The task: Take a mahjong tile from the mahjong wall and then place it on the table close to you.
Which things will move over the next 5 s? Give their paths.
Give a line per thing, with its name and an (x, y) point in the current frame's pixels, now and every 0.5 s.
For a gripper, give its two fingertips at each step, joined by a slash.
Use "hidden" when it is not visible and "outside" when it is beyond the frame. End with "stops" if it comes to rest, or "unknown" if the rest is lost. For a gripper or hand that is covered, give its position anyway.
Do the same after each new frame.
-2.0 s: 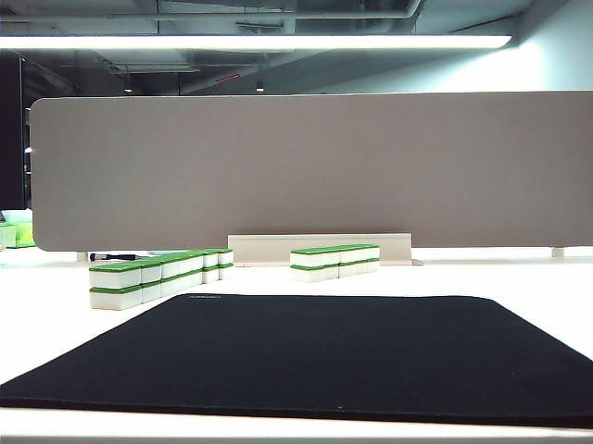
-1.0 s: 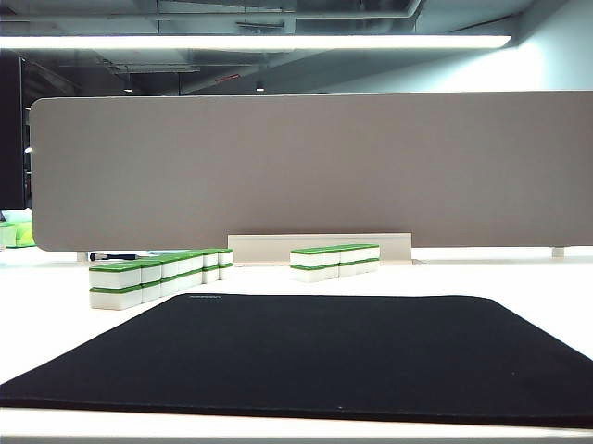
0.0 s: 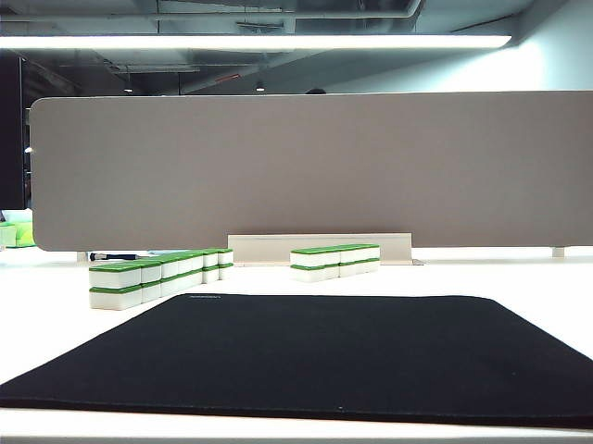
robot's left gripper: outside outside outside outside outside outside outside (28, 60)/(30, 59) (57, 97)/(59, 96) (66, 144)/(68, 143) (102, 163)/(109, 162)
robot's right gripper: outside outside outside (591, 10)/(591, 10) (583, 2)/(583, 2) (587, 13)/(587, 13) stops

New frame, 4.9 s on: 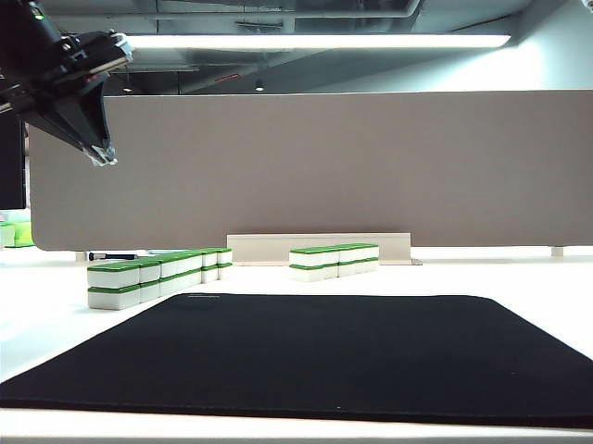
green and white mahjong tile: (115, 276) (115, 276) (115, 276) (115, 276) (115, 276) (115, 276) (112, 276) (106, 273) (104, 264) (191, 216) (321, 204)
green and white mahjong tile: (115, 298) (115, 298) (115, 298) (115, 298) (115, 298) (115, 298) (112, 298) (106, 294) (105, 284) (195, 238) (327, 225)
robot's left gripper: (105, 159)/(107, 158) (97, 182)/(121, 179) (74, 225)/(118, 221) (85, 242)/(129, 242) (84, 274)/(126, 277) (87, 299)/(127, 302) (94, 299)/(125, 301) (95, 299)/(124, 301) (86, 288)/(115, 289) (159, 231)/(186, 227) (323, 223)/(337, 225)

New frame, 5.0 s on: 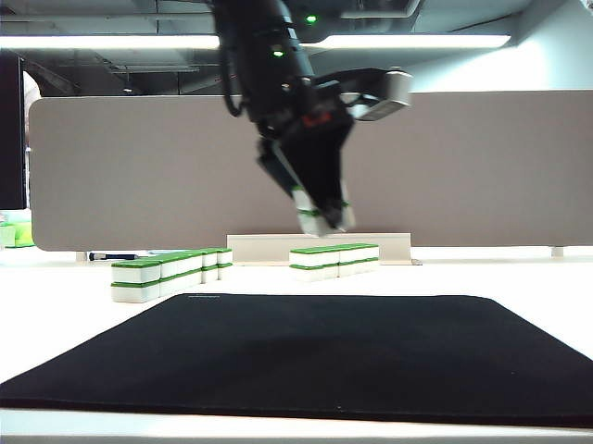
green and white mahjong tile: (321, 199) (334, 288) (339, 297) (343, 302) stops
green and white mahjong tile: (326, 220) (337, 315) (341, 328) (344, 335) stops
robot's left gripper: (313, 221)/(328, 223) (333, 307)/(345, 318) (340, 333)/(352, 347) (325, 309)/(341, 329) (267, 297)/(274, 325) (201, 238)/(227, 253) (121, 220)/(164, 234) (135, 233)/(174, 240) (115, 259)/(154, 266) (118, 264)/(159, 266) (114, 280)/(155, 283)

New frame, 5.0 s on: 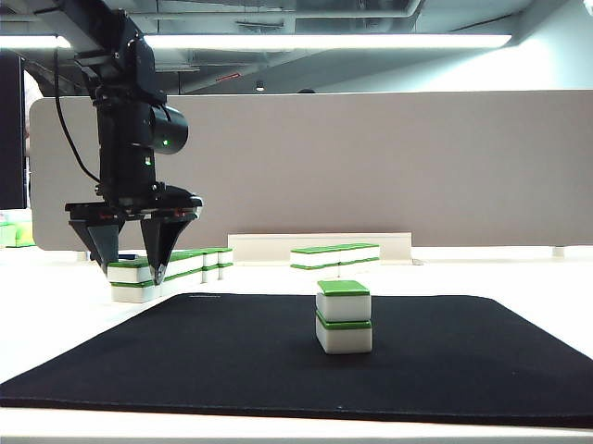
green and white mahjong tile: (131, 272) (134, 272) (134, 273) (128, 263) (189, 240) (255, 242) (253, 274) (250, 278) (301, 235) (367, 218) (410, 244)
green and white mahjong tile: (135, 291) (136, 292) (135, 292) (130, 282) (193, 261) (256, 266) (252, 302) (248, 307) (302, 259) (371, 243) (415, 273)
robot's left gripper: (114, 281)/(155, 283) (122, 291)/(151, 293) (123, 291)/(147, 293) (116, 287)/(141, 287) (182, 265)/(202, 261) (250, 269)/(262, 268) (240, 303)/(250, 306) (243, 305)/(256, 309) (257, 273)/(268, 283) (366, 240)/(385, 239) (400, 274)/(419, 276)
robot's right gripper: (591, 21)/(591, 21) (591, 21)/(591, 21) (591, 21)/(591, 21) (591, 21)/(591, 21) (591, 21)/(591, 21) (591, 21)/(591, 21) (591, 21)/(591, 21) (591, 21)/(591, 21) (591, 21)/(591, 21) (591, 21)/(591, 21) outside

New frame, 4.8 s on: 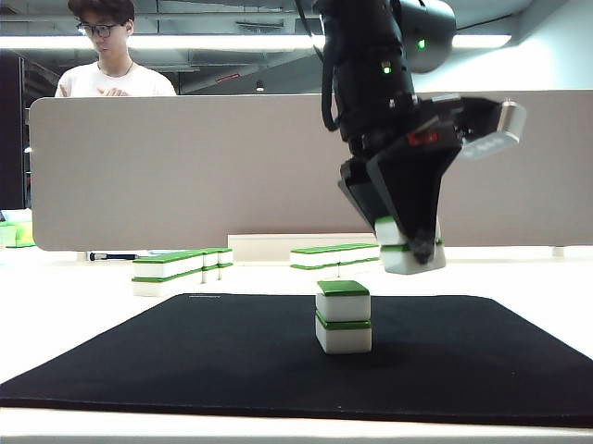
green and white mahjong tile: (408, 229) (415, 277) (423, 295) (430, 298) stops
green and white mahjong tile: (412, 258) (420, 307) (428, 326) (433, 329) stops
robot's left gripper: (403, 256)/(421, 257) (408, 309)/(427, 315) (415, 319)/(434, 325) (421, 323)/(446, 333) (400, 318)/(439, 332) (374, 247)/(412, 245) (308, 113)/(311, 115) (241, 11)/(242, 11) outside outside outside

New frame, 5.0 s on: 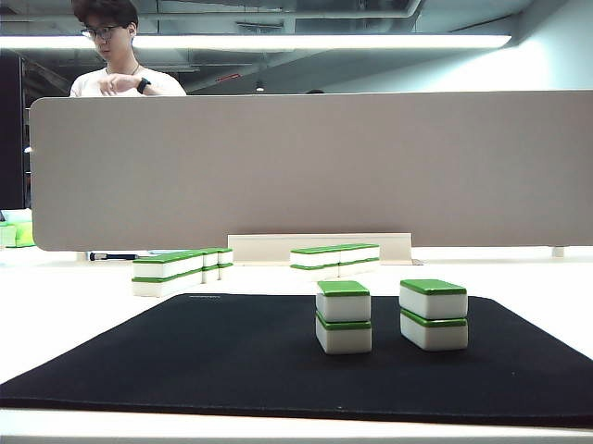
robot's left gripper: outside outside (68, 27)/(70, 27) outside outside outside stops

